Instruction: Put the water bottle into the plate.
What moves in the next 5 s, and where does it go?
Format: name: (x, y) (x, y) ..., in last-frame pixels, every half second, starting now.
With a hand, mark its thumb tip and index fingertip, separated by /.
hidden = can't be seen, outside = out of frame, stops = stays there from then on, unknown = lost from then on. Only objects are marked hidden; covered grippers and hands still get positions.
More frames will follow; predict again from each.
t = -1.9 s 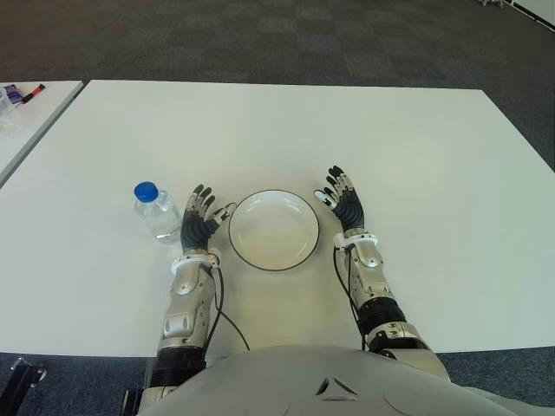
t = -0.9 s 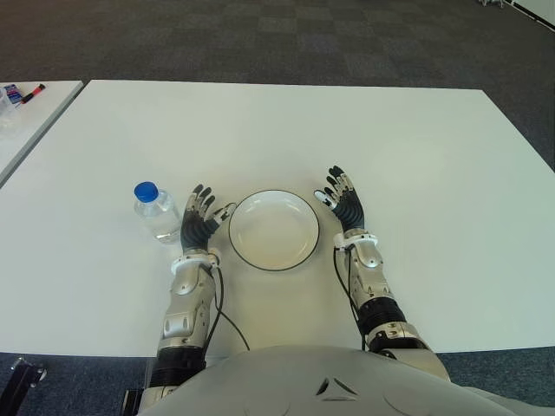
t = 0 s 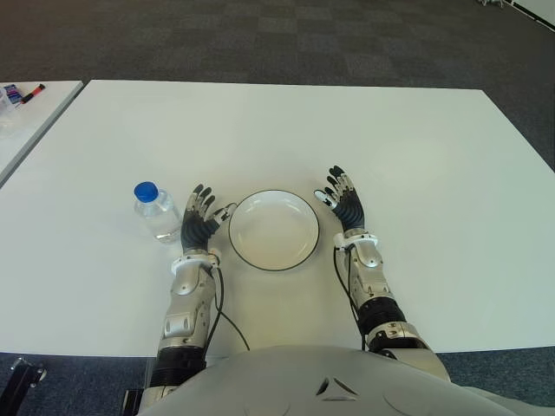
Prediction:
left robot hand: (234, 205)/(201, 185) (235, 205)/(201, 185) (236, 205)/(201, 185) (240, 196)/(194, 159) (246, 201)/(188, 146) (249, 205)/(180, 139) (234, 213)/(151, 148) (210, 217)/(111, 158) (199, 207)/(103, 149) (186, 193)/(92, 139) (175, 183)/(86, 133)

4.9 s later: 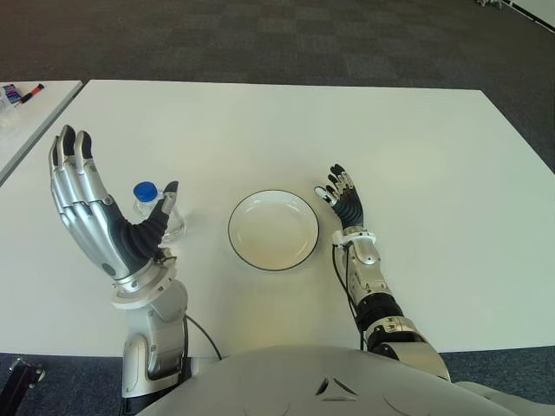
clear water bottle with blue cap: (159, 214) (159, 214) (159, 214) (159, 214) (159, 214) (160, 213) (165, 210) (170, 207) (174, 204) (176, 201) (183, 194)
left robot hand: (175, 182)/(84, 132) (172, 187)/(95, 136) (169, 193)/(105, 141) (170, 196)/(114, 144) (173, 197)/(121, 146) (189, 201)/(146, 150) (201, 200)/(158, 151) (208, 198)/(164, 151) (213, 195)/(167, 150) stops

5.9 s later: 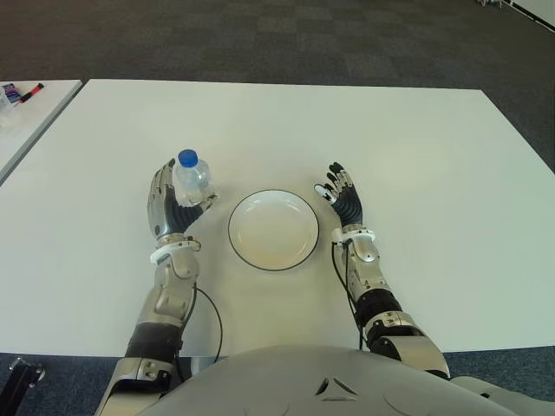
clear water bottle with blue cap: (194, 182) (195, 181) (196, 181) (197, 181) (201, 179) (204, 179) (206, 178) (210, 177) (212, 174) stops
left robot hand: (216, 197)/(173, 159) (218, 197)/(176, 161) (221, 194)/(179, 160) (224, 191)/(182, 159) (227, 189)/(187, 161) (230, 188)/(190, 162) (232, 187)/(192, 162) (235, 185)/(197, 162) (235, 175)/(198, 157) (234, 172)/(199, 155) (235, 171)/(199, 153)

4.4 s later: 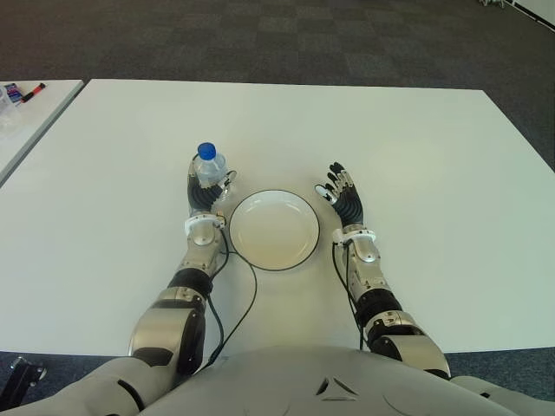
clear water bottle with blue cap: (212, 172) (214, 171) (214, 170) (214, 166) (216, 165) (217, 164) (218, 164) (215, 167) (213, 163) (210, 160) (210, 158)
left robot hand: (234, 172)/(199, 155) (235, 171)/(199, 154) (234, 170)/(200, 154) (228, 166)/(203, 155) (228, 165)/(206, 155) (230, 165)/(208, 155) (230, 165)/(209, 155) (229, 167)/(207, 156) (227, 164)/(204, 152) stops

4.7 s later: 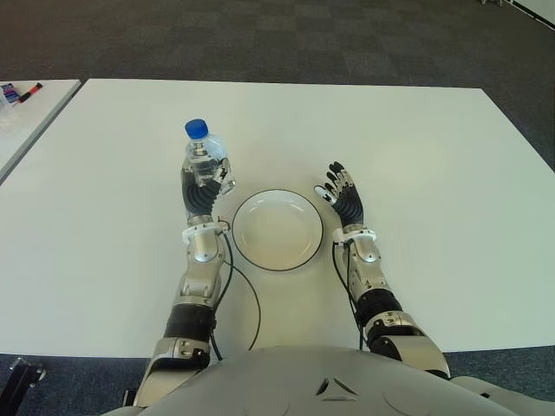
clear water bottle with blue cap: (209, 159) (211, 158) (214, 155) (237, 161) (258, 171) (264, 183) (269, 193) stops
left robot hand: (226, 160)/(199, 148) (230, 160)/(199, 146) (236, 161)/(202, 146) (257, 169)/(225, 150) (275, 179)/(246, 158) (279, 191)/(253, 171) (283, 200)/(259, 182) (285, 201)/(262, 183) (285, 199)/(261, 181) (285, 198)/(260, 179) (286, 198)/(261, 176)

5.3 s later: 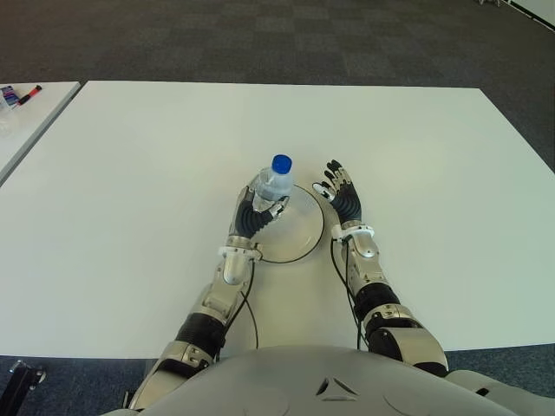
clear water bottle with blue cap: (272, 189) (270, 190) (272, 194) (290, 211) (307, 229) stops
left robot hand: (287, 198)/(261, 174) (285, 199)/(259, 175) (284, 202)/(257, 172) (285, 203)/(259, 169) (285, 203)/(262, 168) (287, 203)/(264, 169) (287, 204)/(266, 170) (288, 206)/(266, 170) (287, 205)/(266, 171) (285, 205)/(264, 170) (271, 192)/(250, 162)

